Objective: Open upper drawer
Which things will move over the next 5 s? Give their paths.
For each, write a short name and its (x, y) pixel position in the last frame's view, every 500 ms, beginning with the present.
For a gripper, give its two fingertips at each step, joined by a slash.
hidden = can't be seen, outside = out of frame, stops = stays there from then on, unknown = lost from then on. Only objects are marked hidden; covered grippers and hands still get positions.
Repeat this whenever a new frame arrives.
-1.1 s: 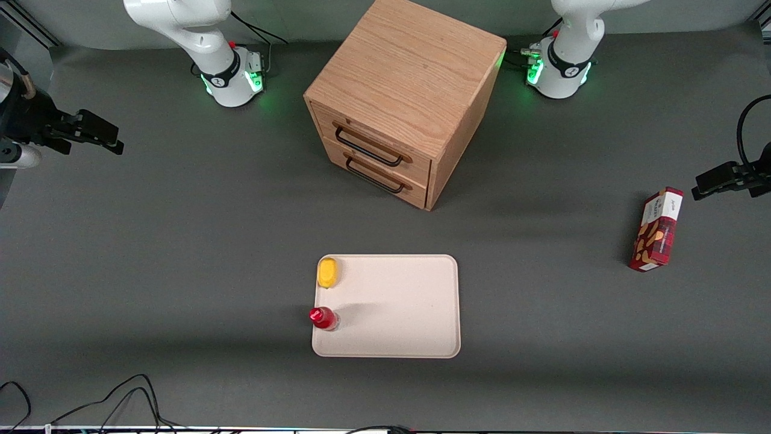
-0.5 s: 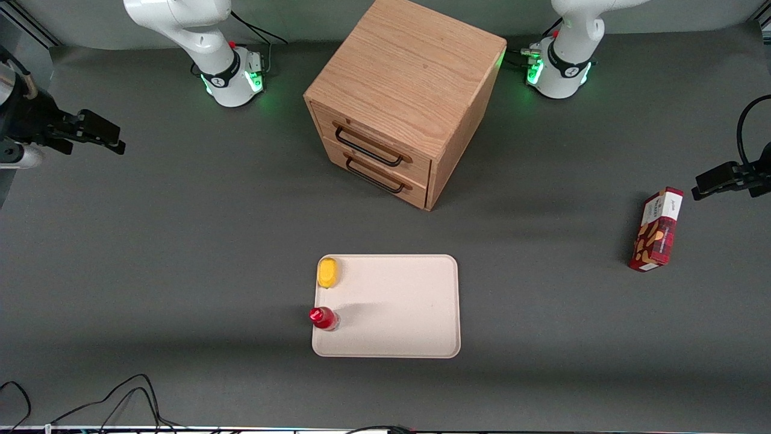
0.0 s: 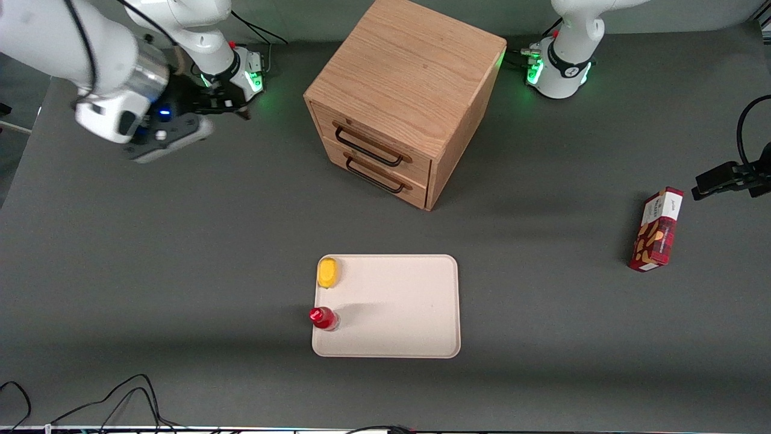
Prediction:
wooden upper drawer with black handle: (395, 105) (395, 105) (395, 105) (395, 105) (395, 105) (394, 107) (385, 119) (372, 139) (364, 151) (354, 168) (343, 183)
gripper: (206, 135)/(247, 116) (294, 158)/(317, 124) (337, 175)/(354, 142) (345, 178)/(362, 144) (350, 178)/(366, 145) (349, 181)/(365, 148) (344, 201)/(361, 169) (326, 222)/(344, 192) (318, 238)/(336, 208) (305, 257)/(324, 227) (286, 270)/(305, 239)

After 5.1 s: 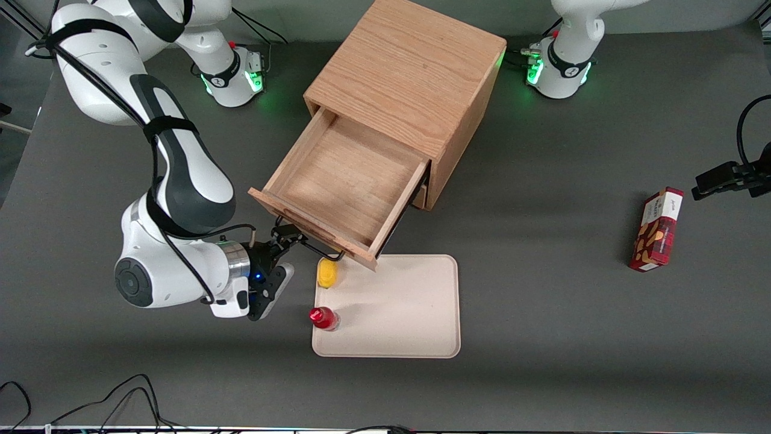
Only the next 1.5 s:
gripper: (286, 269)/(305, 239) (250, 265)/(273, 229) (124, 189)/(164, 154) (91, 116)/(137, 107)

